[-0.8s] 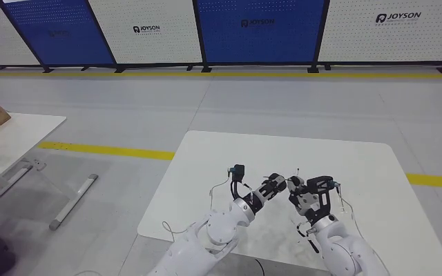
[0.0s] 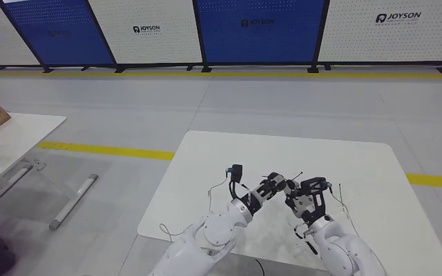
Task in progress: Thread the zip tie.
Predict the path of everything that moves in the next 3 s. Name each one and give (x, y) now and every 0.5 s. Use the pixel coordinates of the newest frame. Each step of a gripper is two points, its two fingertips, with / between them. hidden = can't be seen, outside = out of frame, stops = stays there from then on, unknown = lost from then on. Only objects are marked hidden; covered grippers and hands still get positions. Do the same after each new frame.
black zip tie: (284, 179) (278, 177) (272, 174) (266, 170) (257, 168) (250, 167) (238, 166)
robot's left gripper: (283, 175)/(283, 175) (281, 172)/(282, 172) (279, 170)/(279, 170) (273, 167)/(273, 166) (259, 163)/(259, 163) (258, 162)/(258, 162) (237, 161)/(238, 161)
robot's right gripper: (283, 183)/(283, 183) (280, 185)/(280, 185) (279, 186)/(280, 186) (270, 191)/(297, 183) (324, 175)/(349, 183) (331, 174)/(354, 184) (367, 170)/(379, 188)

